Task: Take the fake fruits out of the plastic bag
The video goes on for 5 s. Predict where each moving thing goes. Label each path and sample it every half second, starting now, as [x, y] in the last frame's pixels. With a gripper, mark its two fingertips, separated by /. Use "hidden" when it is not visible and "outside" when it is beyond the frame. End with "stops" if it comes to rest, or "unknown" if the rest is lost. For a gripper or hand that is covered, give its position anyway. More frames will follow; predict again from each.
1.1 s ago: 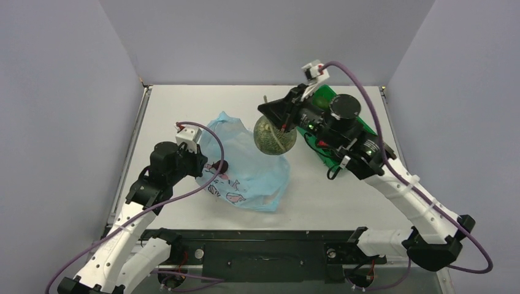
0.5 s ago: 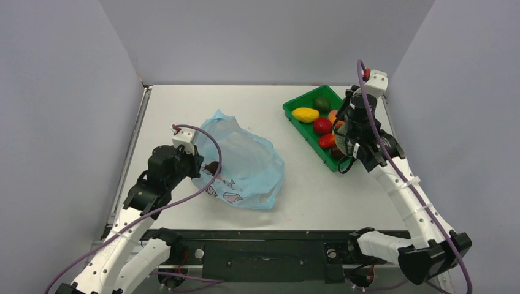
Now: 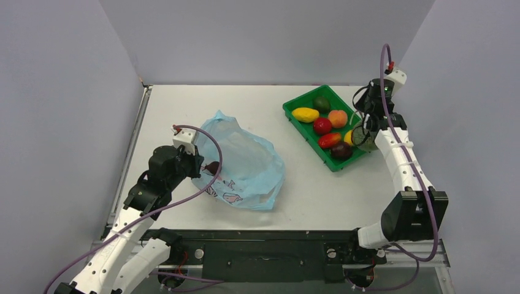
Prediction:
green netted melon: [366, 136] [349, 128] [346, 123] stops
light blue plastic bag: [239, 163] [240, 163] [241, 165] [244, 166] [248, 167] [240, 154] [242, 165] [250, 169] stops
orange peach: [337, 119] [337, 119] [333, 108] stops
yellow lemon: [352, 138] [362, 141] stops
robot's left gripper: [202, 157]/[203, 157] [202, 157]/[203, 157] [205, 158]/[206, 158] [209, 159]/[209, 160] [213, 162]/[214, 162] [219, 136]/[220, 136] [216, 163]/[217, 164] [226, 172]/[227, 173] stops
robot's right gripper: [363, 99]/[365, 100] [346, 97]/[353, 100] [348, 98]/[363, 105] [271, 151]/[279, 152] [233, 173]/[238, 173] [227, 165]/[234, 165] [232, 160]/[242, 161] [238, 160]/[255, 157] [243, 154]/[260, 150] [242, 155]/[258, 152] [245, 157]/[256, 155]

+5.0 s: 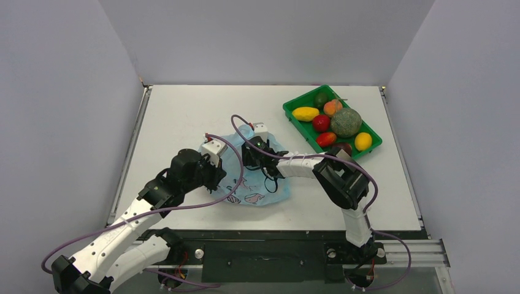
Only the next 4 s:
light blue plastic bag: [249, 167] [247, 167] [239, 165] [227, 161] [220, 158] [221, 158] [226, 153] [229, 144] [228, 141]
robot's left gripper: [225, 172]/[226, 172] [224, 172]/[225, 172] [210, 166]/[211, 166] [181, 162]/[183, 162] [183, 161]/[186, 161] [187, 161]/[189, 162] [194, 159]/[197, 160] [198, 138]/[209, 139] [174, 148]/[197, 145]
robot's right gripper: [244, 157]/[257, 155] [245, 156]/[256, 154] [239, 154]/[249, 152] [268, 132]/[277, 132] [306, 113]/[316, 116] [308, 123]/[320, 126] [306, 120]/[321, 123] [301, 131]/[318, 132] [321, 142]/[340, 143]

